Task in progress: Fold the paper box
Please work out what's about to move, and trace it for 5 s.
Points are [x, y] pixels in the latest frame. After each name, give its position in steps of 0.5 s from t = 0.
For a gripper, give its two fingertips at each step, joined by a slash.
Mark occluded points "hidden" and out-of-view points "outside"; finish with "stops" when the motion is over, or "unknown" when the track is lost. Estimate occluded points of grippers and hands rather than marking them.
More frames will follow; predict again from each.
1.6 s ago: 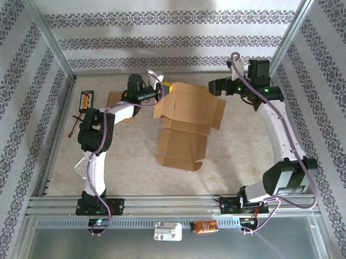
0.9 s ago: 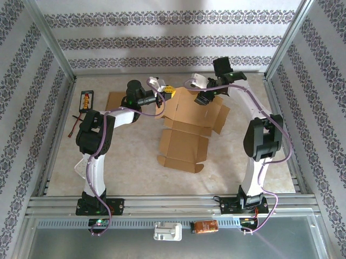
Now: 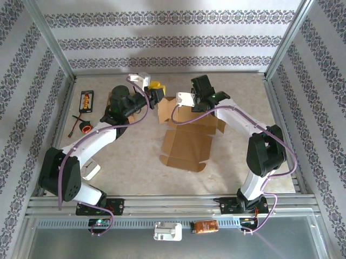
brown cardboard box with flaps: [189, 132] [190, 130] [190, 127] [191, 126] [191, 125] [192, 125] [192, 126] [191, 127] [192, 127] [193, 127] [192, 129]
robot's left gripper: [160, 84]/[165, 87] [167, 101]/[173, 98] [173, 103]/[178, 100] [151, 99]/[157, 99] [166, 130]/[171, 130] [173, 123]/[176, 123] [182, 122]/[186, 123] [154, 101]/[162, 103] [160, 109]/[163, 110] [170, 110]/[171, 110] [177, 118]/[181, 119]
robot's right gripper: [194, 100]/[194, 99] [192, 107]/[192, 107] [191, 102]/[191, 102] [191, 95]/[191, 95] [192, 96]/[192, 96] [192, 96]/[192, 96] [192, 98]/[192, 98] [192, 99]/[192, 99] [192, 99]/[192, 99] [195, 98]/[195, 98] [194, 101]/[195, 101]

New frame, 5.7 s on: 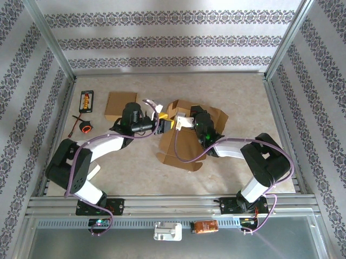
brown cardboard box with flaps: [190, 133] [189, 133] [189, 134] [188, 134] [186, 133] [184, 133] [183, 132] stops
robot's left gripper: [168, 116]/[173, 122] [152, 108]/[156, 112] [168, 113]/[170, 118] [174, 116]/[178, 123] [177, 114]/[180, 117] [180, 111]/[180, 112] [182, 110]/[182, 110] [176, 109]/[177, 109] [176, 108]/[176, 108] [167, 110]/[177, 117] [164, 86]/[176, 87]
robot's right gripper: [193, 107]/[193, 107] [192, 108]/[192, 108] [192, 108]/[192, 108] [192, 108]/[192, 108] [194, 108]/[194, 108] [194, 109]/[194, 109] [191, 111]/[192, 110] [199, 99]/[217, 94] [203, 110]/[214, 119] [204, 110]/[212, 119] [202, 109]/[208, 116]

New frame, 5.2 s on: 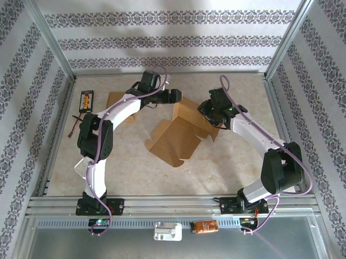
brown cardboard box with flaps: [183, 131] [183, 129] [187, 128] [188, 128] [189, 128] [190, 128] [191, 128] [192, 128] [196, 128] [208, 126] [209, 130]
robot's left gripper: [170, 98]/[181, 97] [174, 100]/[178, 99] [173, 105]/[177, 104] [173, 102]/[177, 101] [175, 102]/[180, 100] [177, 102]/[181, 100] [177, 102]/[181, 100] [177, 102]/[182, 101] [179, 102]/[183, 101] [179, 106]/[185, 105] [186, 100]/[192, 98]
robot's right gripper: [201, 109]/[207, 115] [197, 106]/[201, 109] [196, 104]/[206, 108] [204, 124]/[215, 130] [198, 119]/[213, 125] [202, 121]/[217, 128] [205, 120]/[214, 125] [198, 117]/[204, 119] [198, 113]/[213, 115] [211, 118]/[227, 121] [222, 115]/[236, 121]

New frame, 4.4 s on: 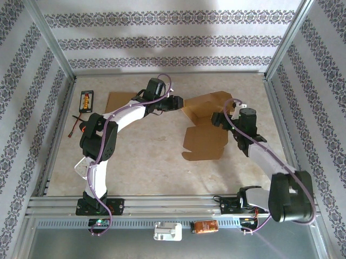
brown cardboard box with flaps: [208, 125] [208, 129] [209, 131] [209, 131] [209, 131] [204, 130] [196, 129] [194, 123] [193, 116] [192, 112] [190, 113]
robot's left gripper: [179, 105]/[184, 105] [185, 101]/[190, 98] [188, 100]/[196, 98] [190, 107]/[199, 105] [188, 109]/[197, 108] [179, 107]/[188, 107] [193, 133]/[199, 135] [199, 143]/[201, 144] [195, 132]/[198, 133] [194, 134]/[194, 134] [197, 135]/[197, 135]
robot's right gripper: [215, 114]/[231, 117] [218, 116]/[232, 121] [239, 104]/[252, 113] [234, 107]/[246, 117] [239, 116]/[252, 117] [234, 116]/[237, 115] [222, 116]/[223, 116] [221, 117]/[222, 117] [222, 117]/[222, 117] [221, 116]/[222, 116] [217, 114]/[218, 114]

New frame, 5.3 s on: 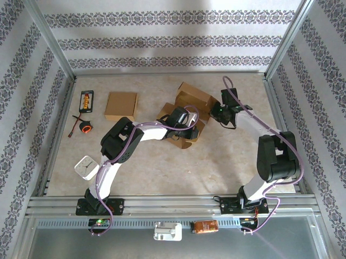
brown cardboard box with flaps: [188, 114] [184, 116] [180, 118] [178, 120] [177, 123] [177, 124] [177, 124] [178, 125] [178, 125] [180, 124] [183, 121]
robot's left gripper: [198, 135]/[198, 135] [199, 134]/[199, 134] [199, 134]/[199, 134] [188, 122]/[194, 123] [153, 90]/[162, 88] [160, 99]/[167, 96] [162, 100]/[167, 97] [162, 99]/[167, 97] stops
robot's right gripper: [211, 114]/[213, 114] [206, 112]/[208, 113] [197, 113]/[199, 114] [195, 118]/[198, 119] [194, 118]/[196, 119] [194, 119]/[195, 119] [185, 114]/[192, 116] [201, 107]/[216, 106] [199, 118]/[206, 111] [192, 110]/[197, 104] [191, 101]/[194, 99]

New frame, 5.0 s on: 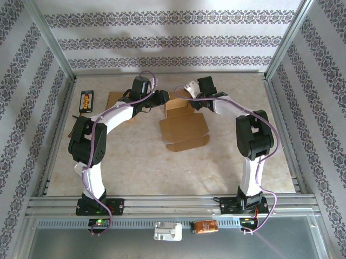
brown cardboard box with flaps: [183, 121] [187, 119] [196, 121] [208, 120] [198, 119] [196, 118] [196, 118] [192, 119] [191, 117] [190, 108] [191, 103]
robot's left gripper: [165, 99]/[169, 97] [164, 99]/[169, 97] [162, 100]/[170, 97] [128, 93]/[141, 94] [126, 106]/[140, 106] [150, 113]/[160, 116] [167, 109]/[176, 114] [174, 103]/[179, 108] [171, 103]/[174, 105] [173, 100]/[173, 100] [177, 101]/[177, 101]
robot's right gripper: [192, 101]/[194, 99] [193, 97]/[194, 97] [192, 96]/[192, 96] [202, 94]/[201, 94] [186, 126]/[177, 117] [211, 116]/[228, 114] [209, 117]/[224, 116] [212, 108]/[218, 107] [212, 105]/[214, 105] [209, 99]/[209, 99] [207, 95]/[207, 95]

